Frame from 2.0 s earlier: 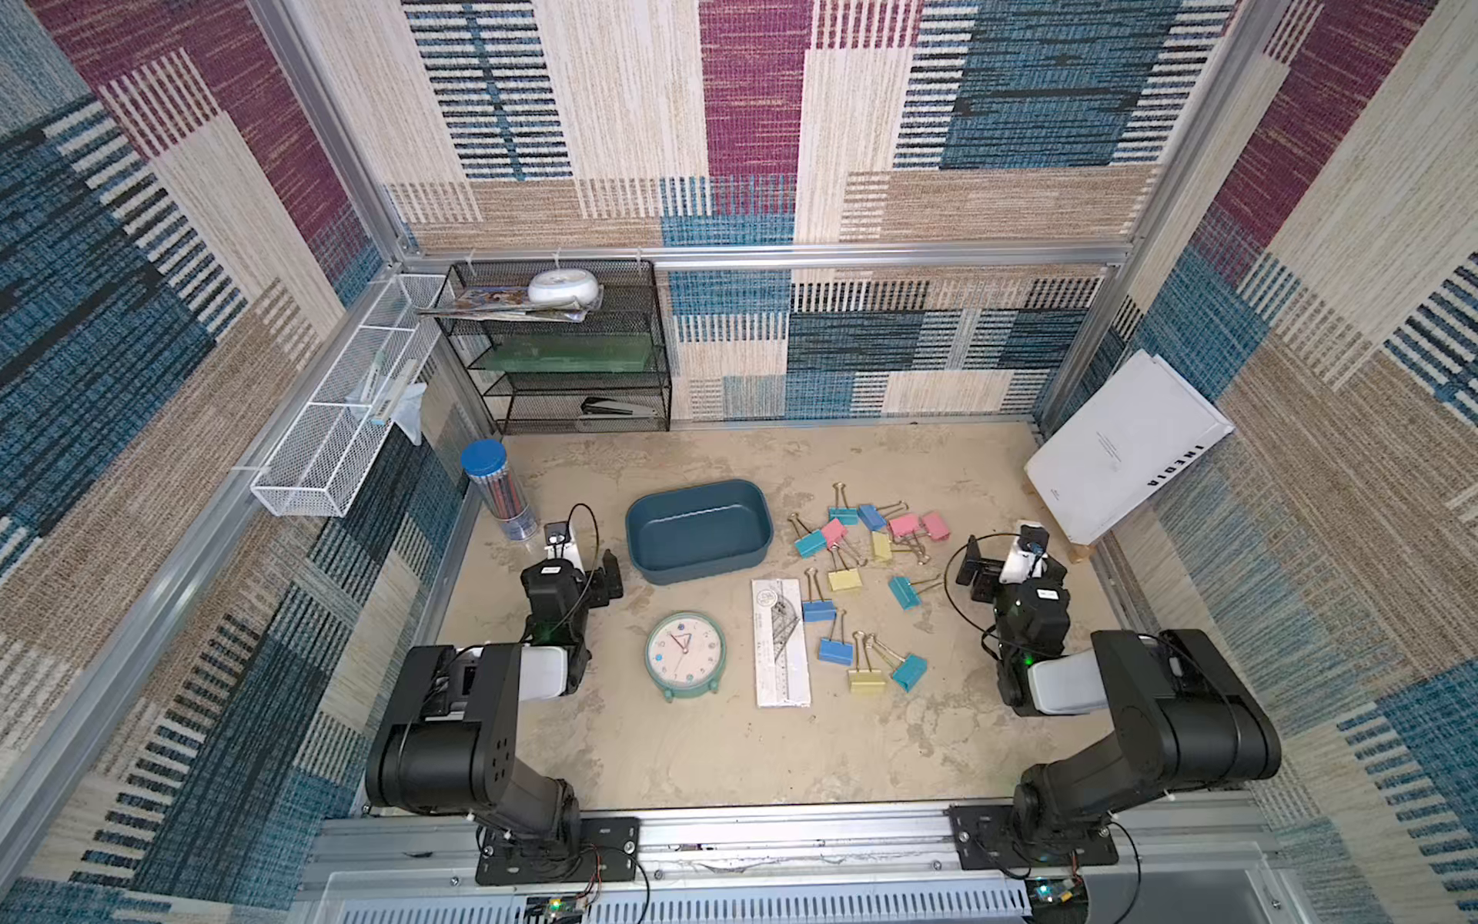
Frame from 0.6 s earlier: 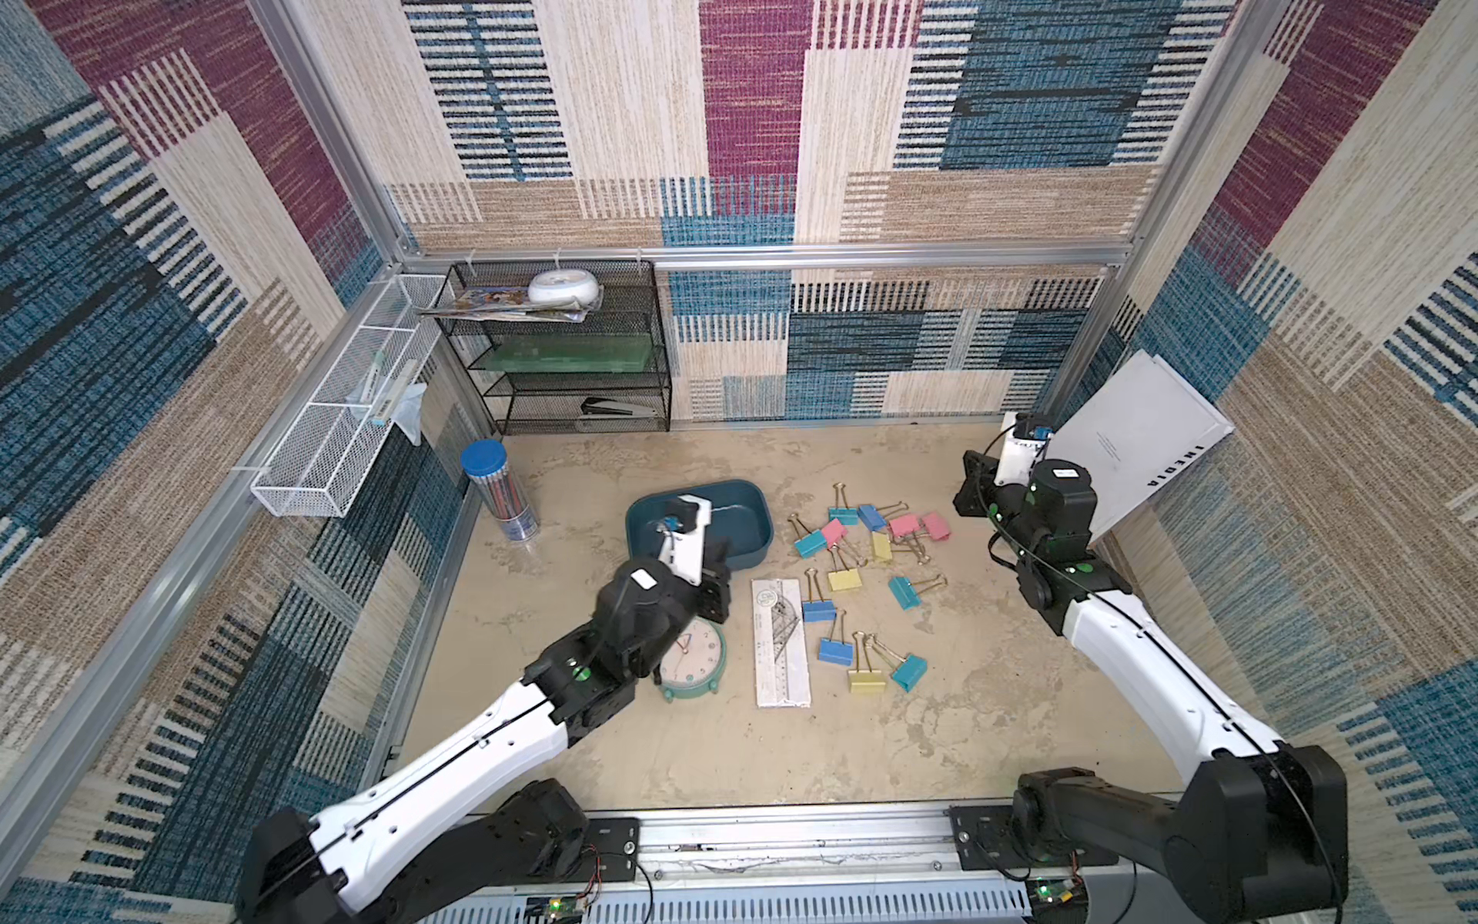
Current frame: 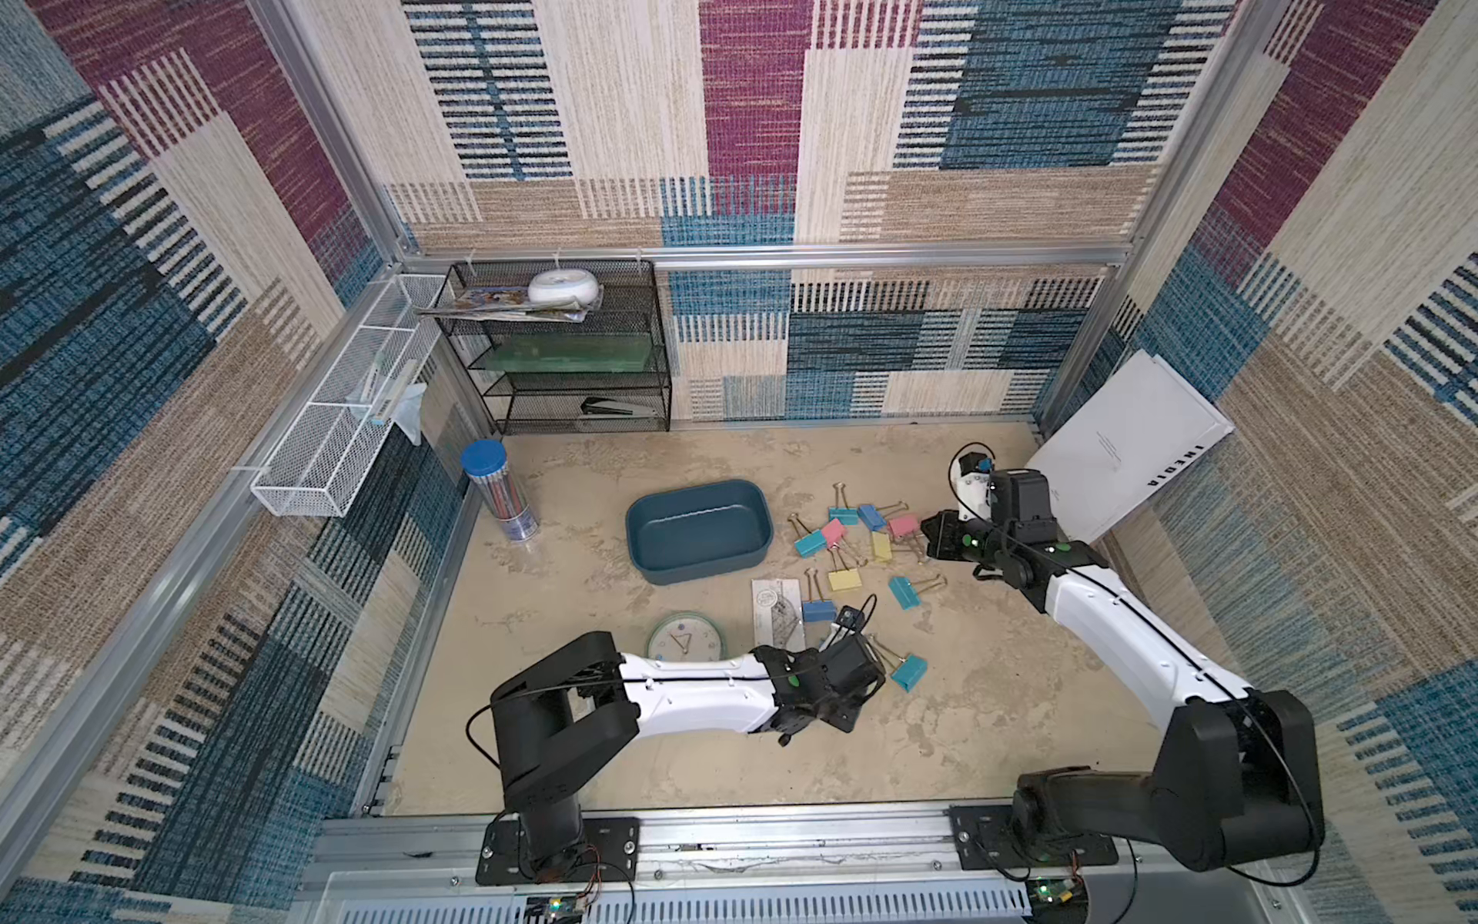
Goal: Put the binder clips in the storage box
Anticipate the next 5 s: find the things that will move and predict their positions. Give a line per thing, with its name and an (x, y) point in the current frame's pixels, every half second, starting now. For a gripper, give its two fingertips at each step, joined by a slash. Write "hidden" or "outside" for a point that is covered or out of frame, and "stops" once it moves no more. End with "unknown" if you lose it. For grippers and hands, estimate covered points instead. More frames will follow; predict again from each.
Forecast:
dark teal storage box: (697, 529) (697, 529) (697, 529) (697, 527) (697, 527) (697, 527) (697, 527) (693, 525) (688, 522) (691, 530) (706, 579)
mint green alarm clock: (686, 654) (686, 654) (686, 654) (627, 636) (604, 629) (599, 626) (596, 624) (571, 617) (538, 605) (526, 596) (524, 594)
white ruler set packet: (781, 642) (781, 642) (769, 631) (721, 638) hidden hidden hidden (643, 640) (606, 638) (575, 633) (575, 633)
robot's left gripper: (841, 686)/(843, 688) (815, 669)/(817, 670) (797, 658)/(799, 659) (716, 675)/(718, 675) (623, 693)/(625, 692) (721, 662)/(766, 664) (730, 659)/(774, 659) (651, 655)/(695, 644) (622, 656)/(664, 638) (587, 648)/(631, 624) (582, 593)/(627, 570)
robot's right gripper: (921, 525)/(924, 525) (891, 549)/(893, 549) (874, 551)/(876, 551) (859, 555)/(861, 555) (841, 558)/(843, 558) (814, 569)/(825, 566) (814, 560)/(830, 555) (794, 538)/(812, 533) (752, 517)/(770, 513) (747, 520)/(758, 518) (764, 544)/(768, 544)

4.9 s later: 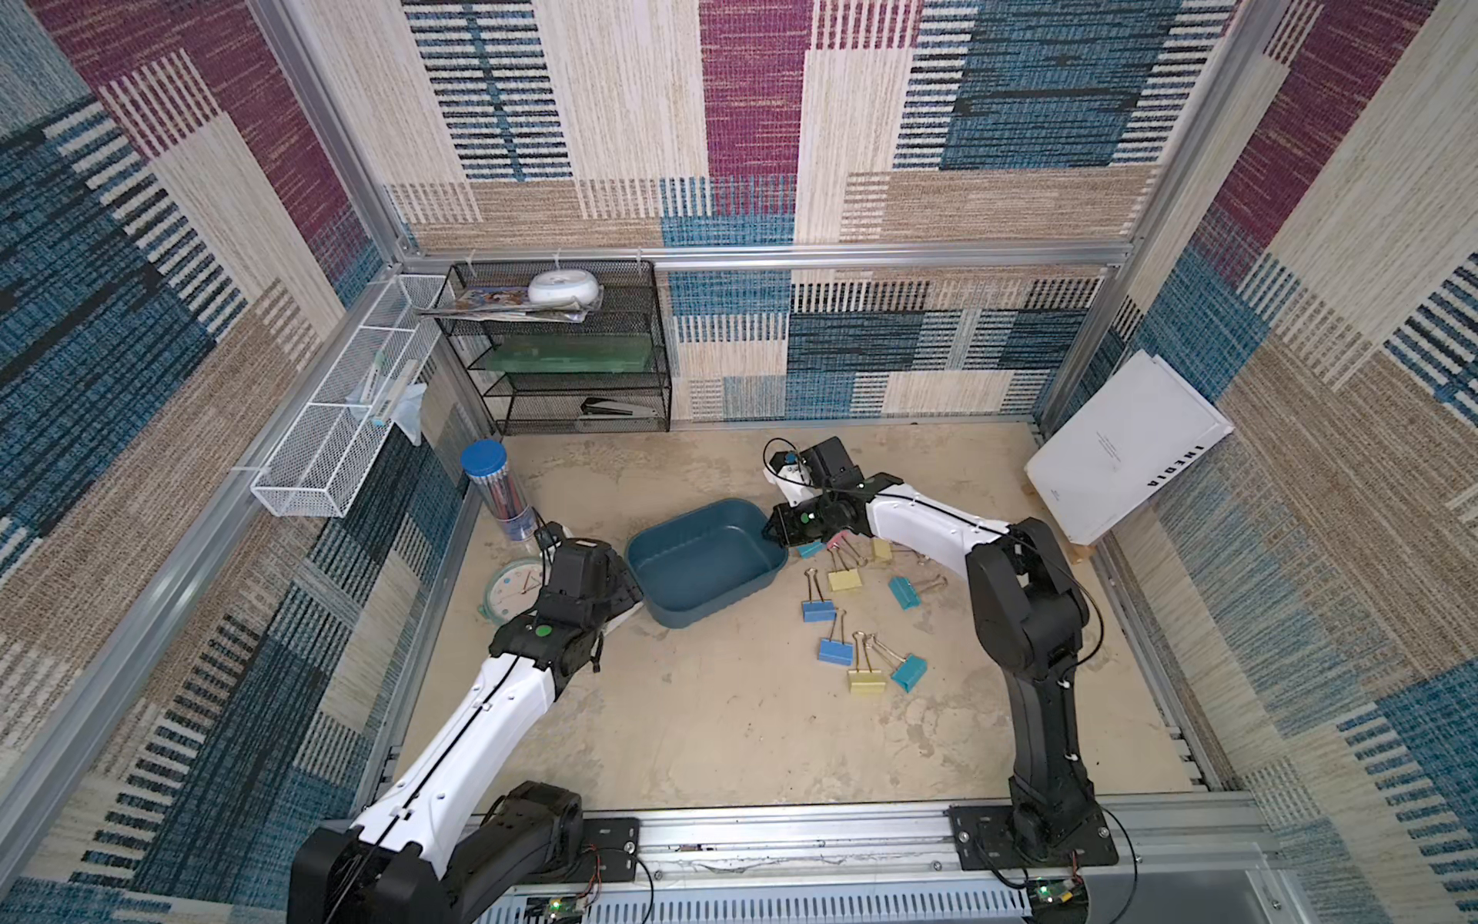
dark teal storage box: (704, 561) (713, 629) (722, 670) (725, 684) stops
yellow binder clip: (843, 573) hidden (843, 573) hidden hidden hidden hidden (769, 661) hidden hidden (776, 695)
robot's left gripper: (580, 595)/(624, 571) (610, 636)/(656, 618) (609, 652)/(658, 636) (627, 697)/(677, 682) stops
robot's right gripper: (761, 535)/(766, 534) (793, 631)/(802, 630) (791, 655)/(819, 654) (840, 579)/(881, 575) (825, 573)/(861, 563) (829, 589)/(864, 579) (835, 569)/(862, 562) (769, 640)/(794, 625) (767, 702)/(793, 687) (757, 706)/(789, 686) (806, 658)/(849, 643)

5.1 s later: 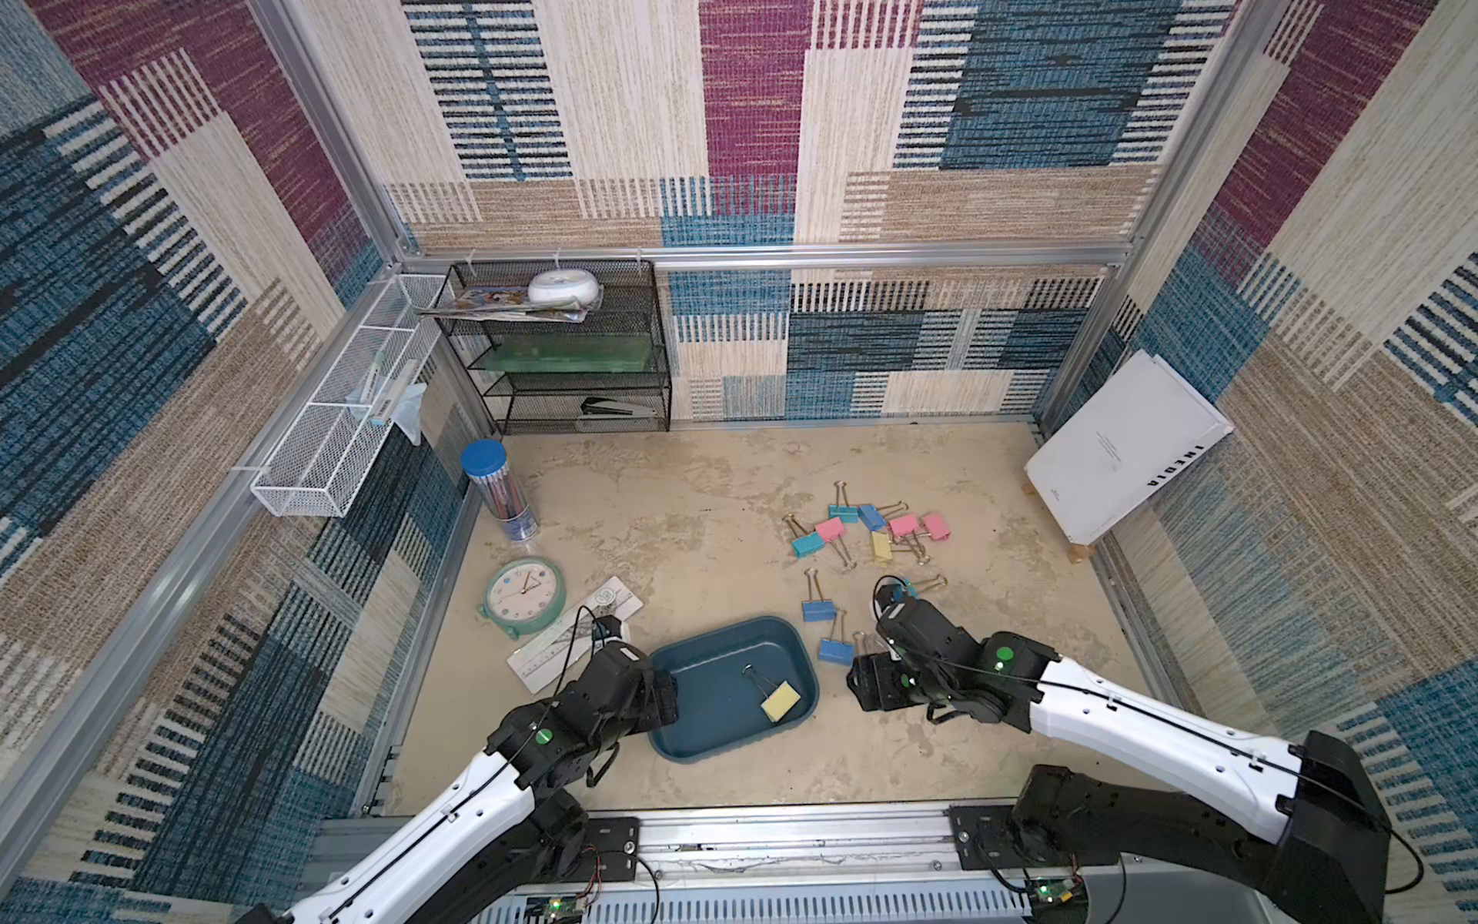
yellow binder clip: hidden hidden hidden hidden hidden (737, 688) (735, 712) stops
robot's right gripper: (848, 681)/(895, 673) (847, 693)/(893, 688) (841, 691)/(887, 687) (848, 682)/(879, 679) (815, 652)/(845, 645) (731, 701)/(760, 686) (715, 721)/(764, 698) (881, 653)/(895, 652) (873, 671)/(875, 671) (886, 637)/(888, 637) (877, 623)/(927, 624)

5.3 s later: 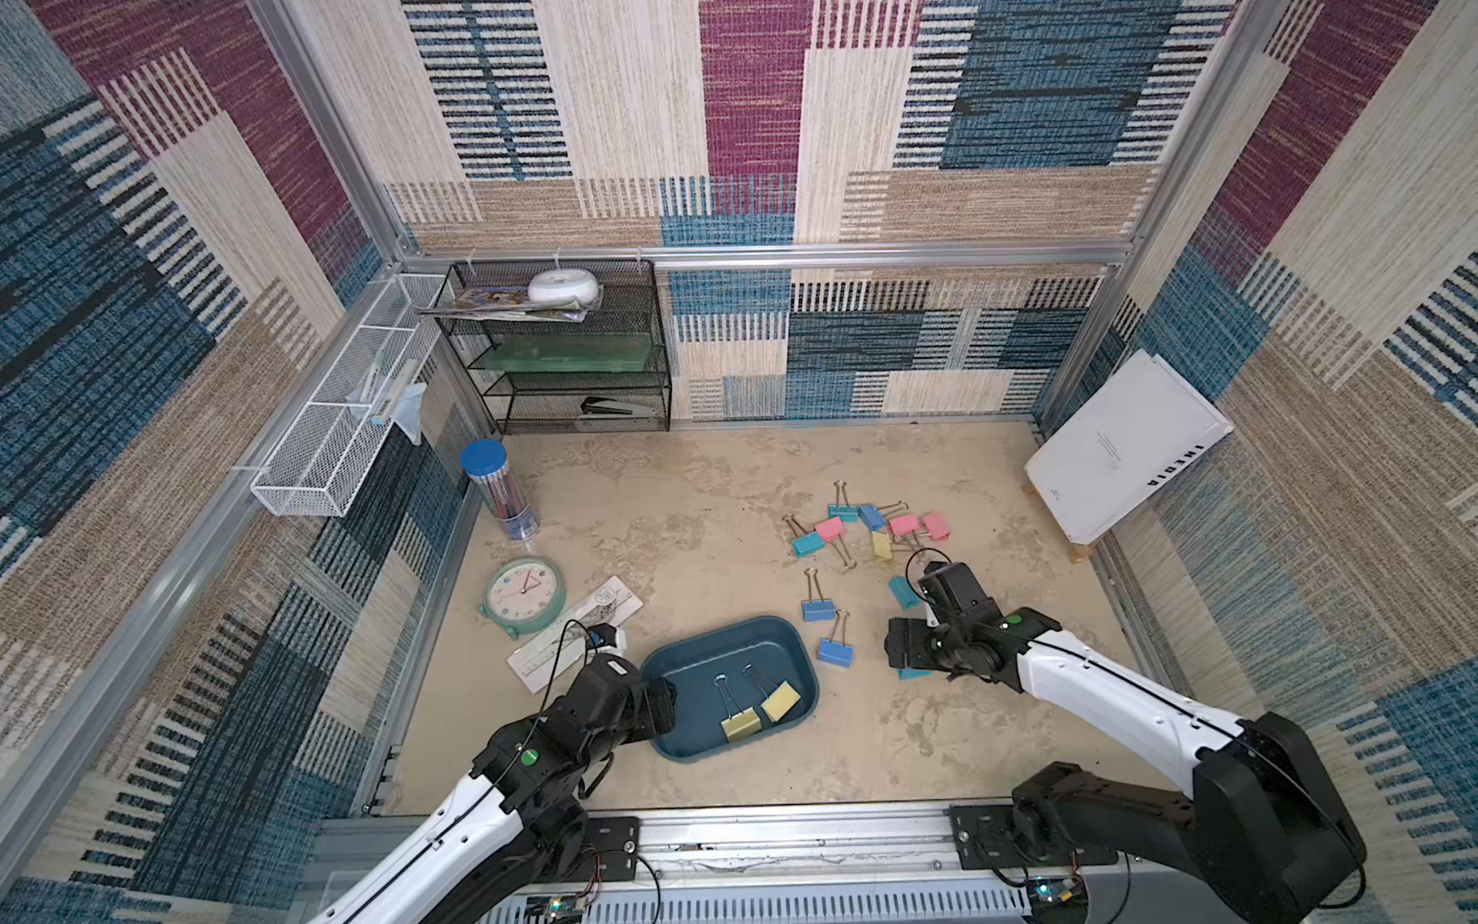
teal binder clip: (910, 663) hidden hidden hidden hidden hidden (702, 723) stops
robot's right gripper: (887, 645)/(943, 649) (884, 664)/(936, 669) (882, 667)/(929, 666) (893, 667)/(925, 667) (815, 646)/(846, 640) (700, 706)/(730, 692) (696, 690)/(744, 675) (849, 649)/(852, 649) (812, 650)/(814, 650) (821, 657)/(824, 657) (827, 651)/(866, 646)

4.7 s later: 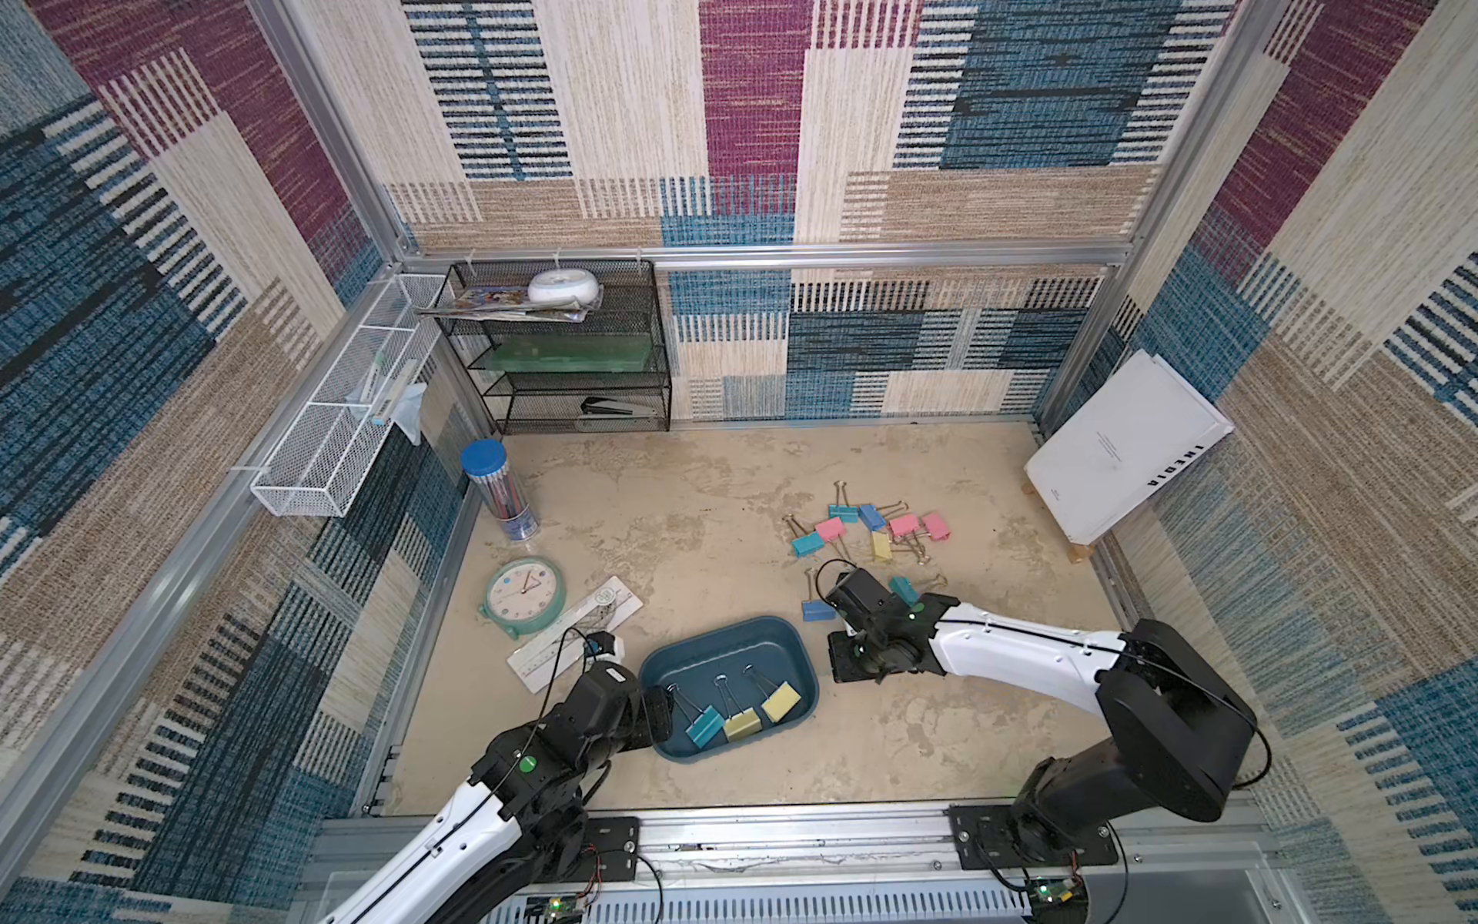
blue binder clip: hidden hidden hidden hidden hidden (737, 677) hidden hidden (781, 688) stops
robot's right gripper: (840, 663)/(843, 663) (831, 652)/(884, 642) (840, 670)/(891, 655) (848, 657)/(877, 648) (789, 650)/(817, 636) (729, 701)/(751, 679) (771, 705)/(789, 678) (765, 695)/(796, 650) (838, 604)/(884, 593) (923, 604)/(925, 605) (941, 575)/(944, 576)

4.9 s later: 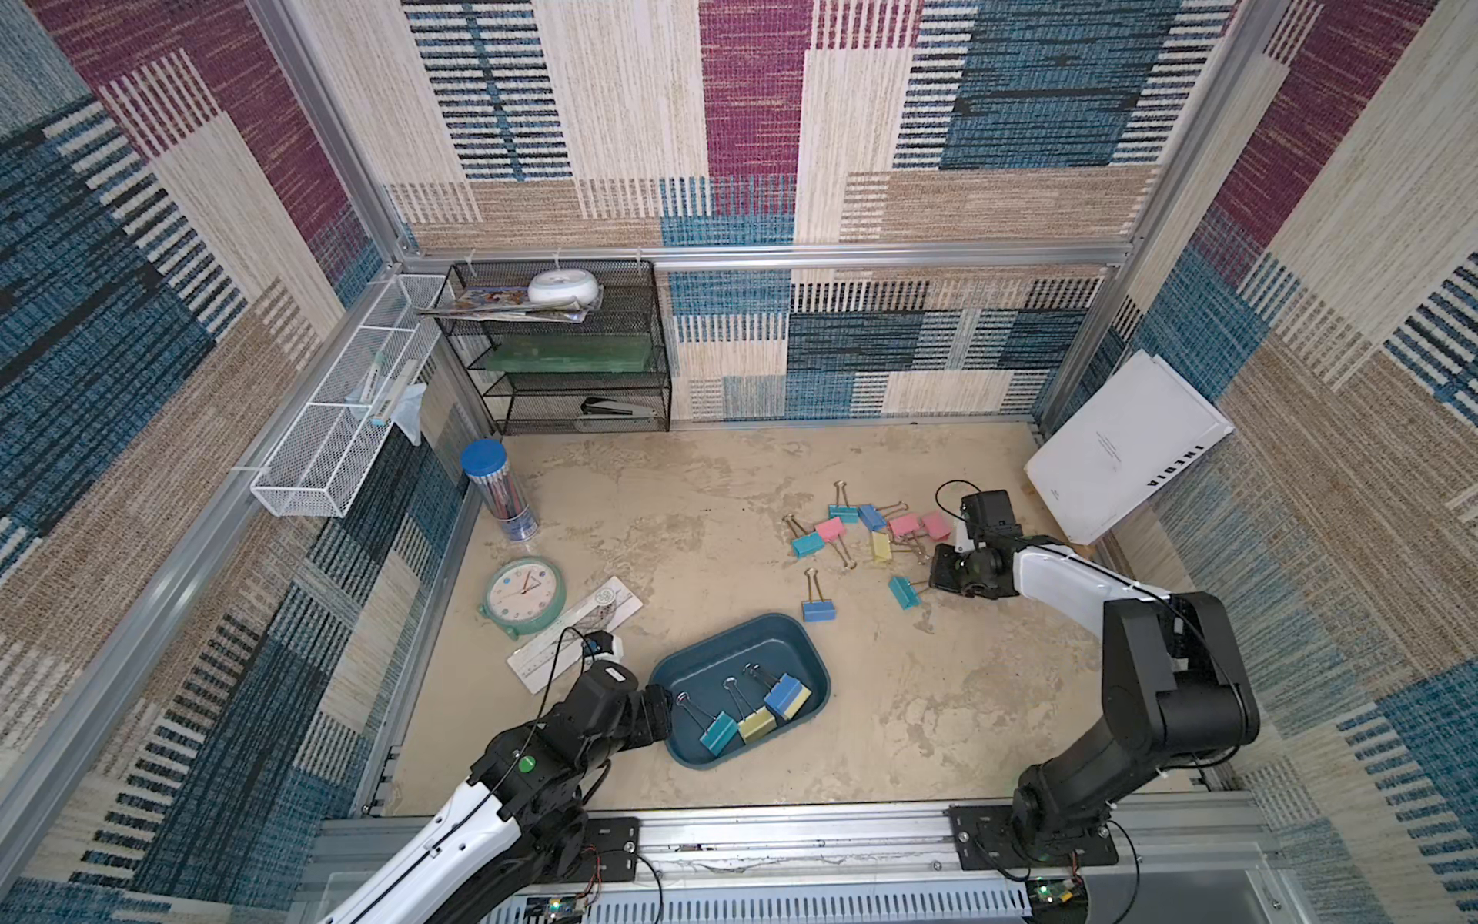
teal binder clip: (908, 591) (908, 591) (899, 605) (891, 617) (891, 617) (891, 617) (891, 617) hidden hidden hidden (684, 709)
robot's right gripper: (939, 577)/(942, 577) (932, 562)/(934, 563) (933, 610)/(935, 611) (894, 600)/(939, 610) (867, 610)/(920, 610) (875, 608)/(918, 608) (878, 608)/(907, 608) (820, 575)/(849, 566) (707, 671)/(731, 649) (677, 704)/(704, 683) (674, 685)/(718, 655)

